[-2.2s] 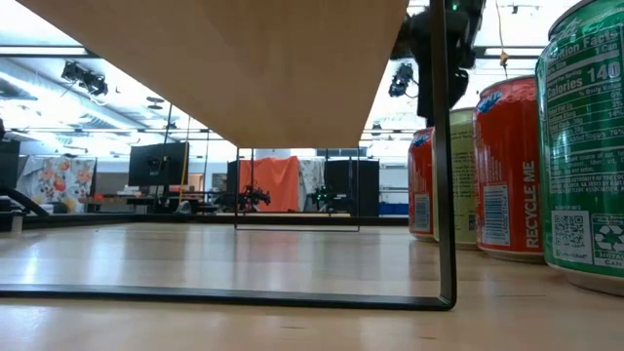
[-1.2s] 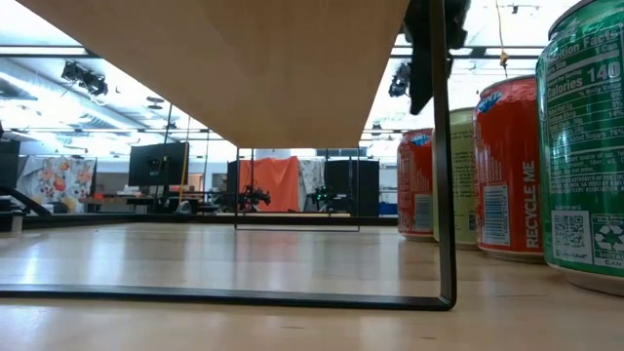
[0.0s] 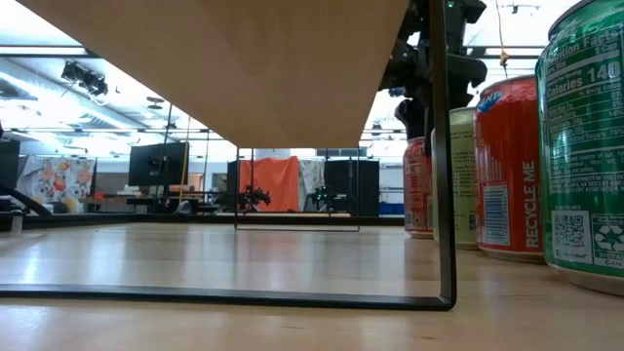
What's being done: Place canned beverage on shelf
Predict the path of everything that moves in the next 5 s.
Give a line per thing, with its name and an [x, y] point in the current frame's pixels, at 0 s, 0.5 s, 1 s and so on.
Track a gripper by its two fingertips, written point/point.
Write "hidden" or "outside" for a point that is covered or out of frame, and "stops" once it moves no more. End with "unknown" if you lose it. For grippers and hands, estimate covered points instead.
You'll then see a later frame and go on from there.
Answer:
orange Fanta can: [430, 188] [429, 153] [419, 106] [404, 54] hidden hidden hidden hidden hidden hidden hidden
robot gripper: [427, 157]/[432, 164] [429, 123]/[423, 130] [422, 71]/[411, 81] [409, 12]/[398, 25] outside outside outside outside outside outside outside

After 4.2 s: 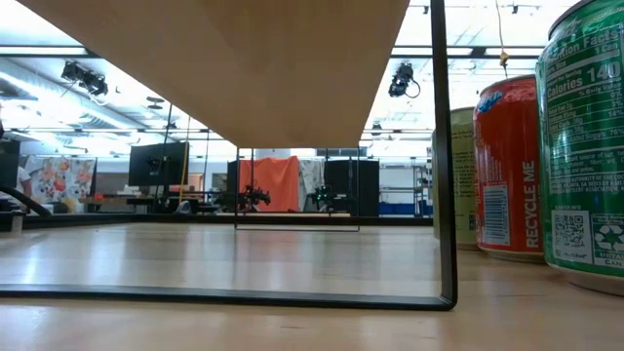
robot gripper: outside outside outside outside outside [349, 39]/[341, 54] [330, 39]/[324, 54] [333, 42]/[327, 57] [339, 49]/[332, 65] [327, 58]/[324, 76] [322, 57]/[321, 78]

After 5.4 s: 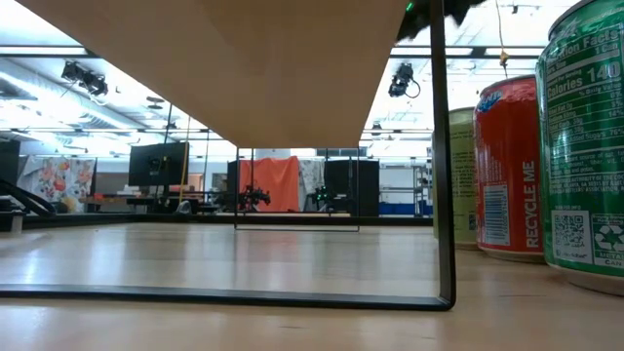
robot gripper: [341, 29]/[336, 54] [416, 64]/[415, 49] [496, 91]/[480, 64] [563, 103]/[521, 88] [575, 115]/[528, 107] [536, 132]/[501, 125] [520, 131]/[483, 130] [528, 107]/[478, 111] [504, 66]/[460, 68] [479, 25]/[441, 26] outside

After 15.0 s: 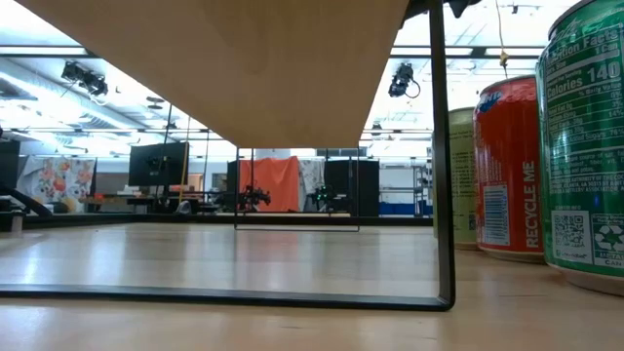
robot gripper: [361, 15]/[349, 31] [348, 17]/[337, 33] [334, 18]/[324, 36] [330, 33]/[320, 50] [334, 59]/[325, 77] [326, 62]/[317, 81] [323, 56]/[315, 76] [324, 51]/[316, 72] [328, 49]/[319, 70] [330, 48]/[321, 69] [331, 42]/[322, 64]

